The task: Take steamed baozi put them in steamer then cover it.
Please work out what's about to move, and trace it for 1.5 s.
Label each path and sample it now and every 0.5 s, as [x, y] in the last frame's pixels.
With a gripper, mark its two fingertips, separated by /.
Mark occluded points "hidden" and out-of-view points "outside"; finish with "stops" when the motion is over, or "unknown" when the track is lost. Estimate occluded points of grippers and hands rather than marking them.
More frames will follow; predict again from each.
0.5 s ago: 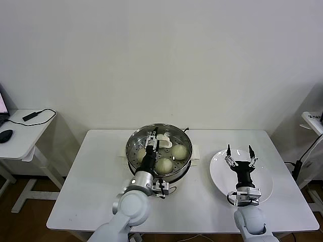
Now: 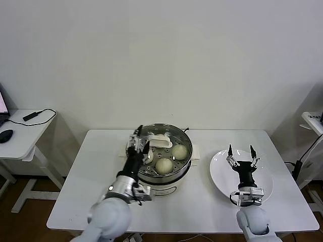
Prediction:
robot's left gripper: [143, 125]/[150, 141] [113, 121]/[132, 134] [98, 129]/[119, 136] [93, 135]/[114, 141]
robot's right gripper: [253, 145]/[231, 144] [254, 150]/[233, 149] [252, 157]/[231, 156] [250, 163]/[229, 162]

